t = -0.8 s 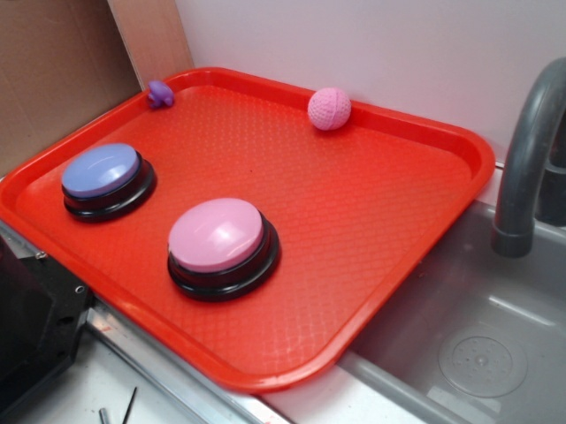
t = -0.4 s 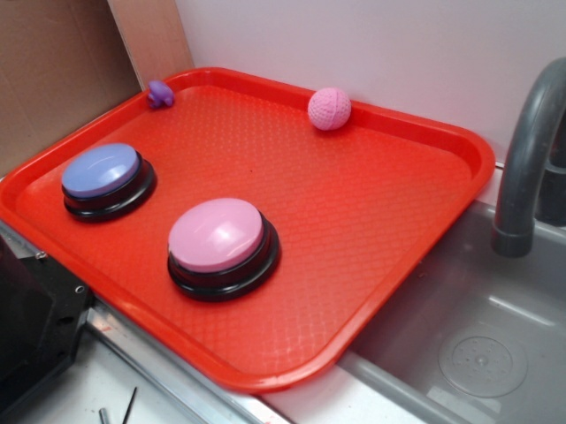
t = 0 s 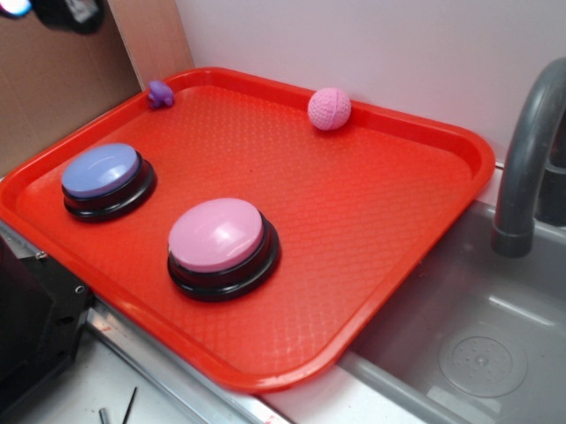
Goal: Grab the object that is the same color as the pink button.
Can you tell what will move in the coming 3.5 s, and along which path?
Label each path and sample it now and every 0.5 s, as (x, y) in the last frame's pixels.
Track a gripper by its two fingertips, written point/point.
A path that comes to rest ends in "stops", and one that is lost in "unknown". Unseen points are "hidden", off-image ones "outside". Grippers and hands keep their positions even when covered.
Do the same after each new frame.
pink dimpled ball: (329, 109) (329, 109) (329, 109) (329, 109) (329, 110) (306, 86) (268, 46) (237, 13)
robot's right gripper: (36, 16)/(93, 27) (137, 60)/(197, 73) (220, 89)/(277, 103) (278, 97)/(334, 111) (310, 114)/(357, 129) (319, 118)/(350, 127) (287, 69)/(319, 77) (192, 15)/(224, 15)

